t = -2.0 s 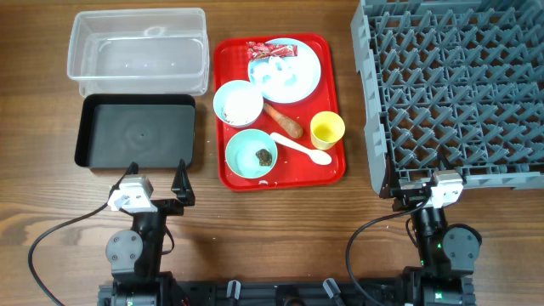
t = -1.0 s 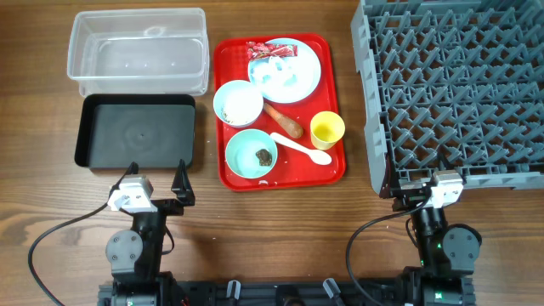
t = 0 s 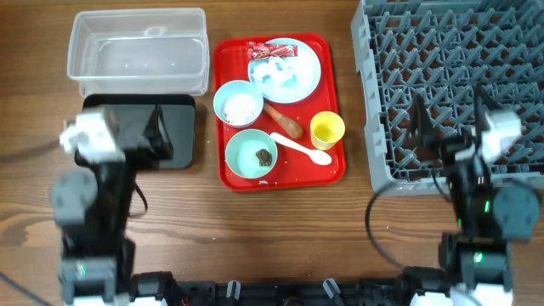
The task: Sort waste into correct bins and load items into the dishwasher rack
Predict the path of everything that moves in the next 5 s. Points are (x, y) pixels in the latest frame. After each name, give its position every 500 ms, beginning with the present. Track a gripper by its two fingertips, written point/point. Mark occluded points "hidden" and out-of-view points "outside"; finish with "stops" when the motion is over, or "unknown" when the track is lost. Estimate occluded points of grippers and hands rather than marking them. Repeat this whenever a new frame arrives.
large crumpled white napkin: (281, 69) (281, 69) (281, 69) hidden hidden hidden (150, 70) stops
robot's left gripper: (104, 109)/(158, 105) outside (270, 40)/(305, 52) (259, 52)/(287, 69) (282, 73)/(282, 73) (172, 0)/(172, 0) (159, 19)/(198, 17) (263, 51)/(292, 61) (262, 76)/(284, 84) (274, 74)/(274, 74) (172, 8)/(176, 8)
robot's right gripper: (415, 92)/(473, 83) (393, 47)/(438, 42) (381, 72)/(421, 71) (381, 73)/(421, 72) (382, 73)/(423, 72) (382, 73)/(423, 72) (382, 73)/(423, 72) (382, 75)/(423, 75) stops

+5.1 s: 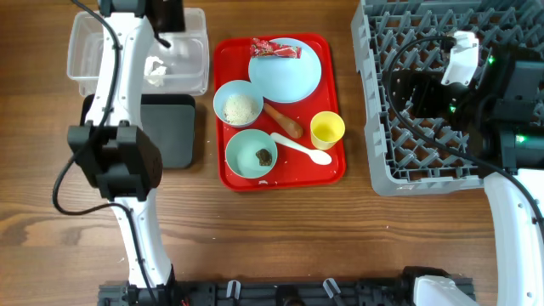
red candy wrapper: (275, 49) (275, 49) hidden (279, 48) (247, 42) (184, 32) (170, 62) stops
light blue bowl: (238, 104) (238, 104) (238, 104) (238, 104) (238, 104) (238, 104) (238, 104) (238, 104) (237, 106) (235, 108) (171, 106)
white rice: (241, 108) (241, 108) (241, 108) (241, 108) (241, 108) (241, 108) (241, 108) (241, 108) (239, 110) (237, 113) (169, 111)
robot's left gripper: (156, 19)/(180, 19) (240, 2)/(277, 15) (272, 40)/(302, 56) (273, 50)/(301, 65) (286, 62)/(286, 62) (190, 19)/(191, 19) (166, 50)/(205, 45) (251, 76)/(277, 75) (260, 106)/(268, 105) (261, 105)/(261, 105) (193, 90)/(194, 90)

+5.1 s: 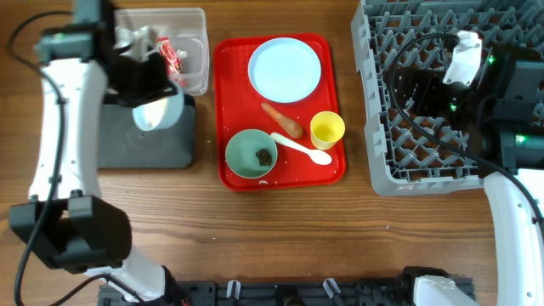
light blue bowl: (158, 105) (139, 118) (129, 113) (128, 110) (173, 97) (253, 77) (272, 76) stops
white rice: (156, 110) (132, 132) (123, 147) (127, 144) (129, 142) stops
robot's left gripper: (176, 92)/(176, 92) (142, 111)/(142, 111) (125, 105)/(125, 105) (116, 98)/(115, 98) (156, 93)/(156, 93) (292, 80)/(292, 80) (288, 88)/(289, 88) (255, 75)/(292, 96) (279, 161)/(299, 170) (275, 159)/(292, 167) (270, 145)/(283, 148)
robot's right gripper: (385, 74)/(426, 78) (386, 74)/(426, 78) (385, 77)/(425, 82) (385, 78)/(425, 83) (385, 77)/(425, 81) (385, 79)/(425, 84) (384, 81)/(424, 86) (384, 81)/(424, 86) (384, 83)/(424, 89) stops

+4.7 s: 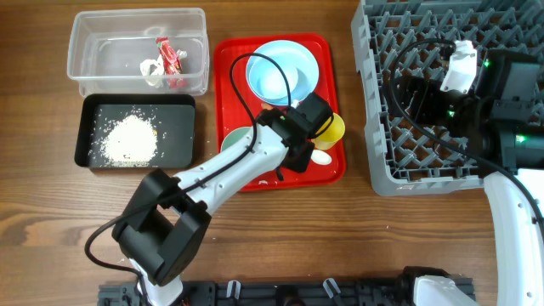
light blue bowl: (275, 77) (275, 77) (275, 77) (275, 77) (275, 77) (275, 77) (275, 77) (275, 77) (275, 77) (275, 77) (290, 69)
mint green bowl: (246, 150) (247, 150) (216, 132) (158, 121) (160, 116) (173, 118) (239, 133) (241, 138) stops
dark brown food scrap: hidden (261, 155) (239, 140) hidden hidden (153, 146) (151, 144) (151, 144) hidden (151, 144) (151, 144)
robot's left gripper: (279, 152)/(296, 159) (273, 151)/(276, 152) (242, 121)/(243, 121) (168, 112)/(168, 112) (156, 101)/(156, 101) (175, 97)/(175, 97) (263, 142)/(264, 142) (261, 140)/(275, 145) (268, 101)/(299, 98) (279, 122)/(302, 117) (287, 124)/(298, 121)

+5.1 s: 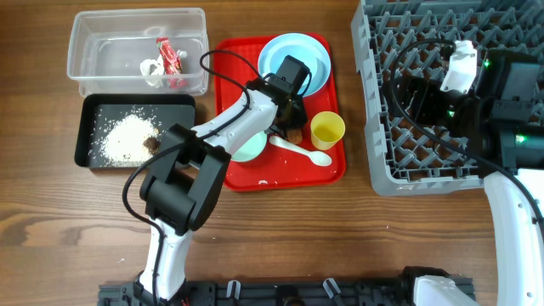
carrot: (285, 122) (266, 95) (195, 100) (157, 120) (155, 130) stops
yellow cup: (327, 130) (327, 130) (327, 130) (327, 130) (327, 130) (327, 130) (324, 129) (320, 128) (287, 57) (298, 65) (301, 67)
robot's left gripper: (289, 124)/(299, 122) (273, 91)/(284, 86) (179, 98)/(182, 96) (147, 119)/(149, 112) (151, 151)/(157, 127) (153, 79)/(186, 55) (290, 96)/(324, 107) (310, 123)/(310, 123) (278, 60)/(278, 60) (292, 68)/(292, 68) (295, 69)/(295, 69)
robot's right gripper: (383, 86)/(423, 91) (384, 85)/(424, 91) (386, 85)/(427, 91) (387, 85)/(428, 91) (387, 85)/(428, 91) (388, 81)/(429, 87) (388, 83)/(429, 89) (388, 84)/(429, 90) (347, 70)/(373, 60) (294, 86)/(296, 63) (296, 83)/(298, 65)

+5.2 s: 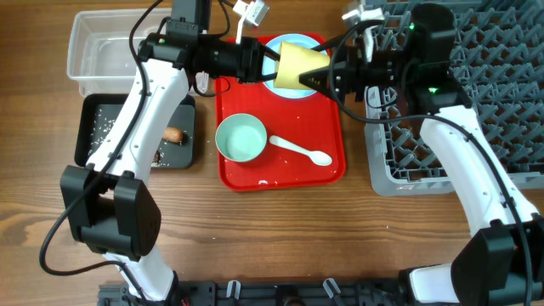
yellow cup: (303, 67) (303, 67) (298, 66) (330, 51) (388, 80) (421, 124) (414, 151) (407, 156) (404, 163) (404, 163) hidden
robot's left gripper: (295, 70)/(295, 70) (294, 70)/(294, 70) (293, 71)/(295, 69) (292, 71)/(296, 69) (252, 76)/(272, 73) (237, 78)/(260, 75) (231, 78)/(259, 75) (231, 79)/(259, 76) (227, 79)/(262, 76) (150, 74)/(189, 60) (118, 97)/(151, 69)
robot's right gripper: (301, 78)/(303, 57) (310, 82)/(311, 65) (312, 81)/(313, 65) (343, 66)/(345, 52) (390, 63)/(412, 68) (420, 117)/(448, 126) (404, 143)/(430, 151) (399, 144)/(433, 154) (397, 86)/(440, 98) (312, 51)/(353, 54) (251, 125)/(279, 122)

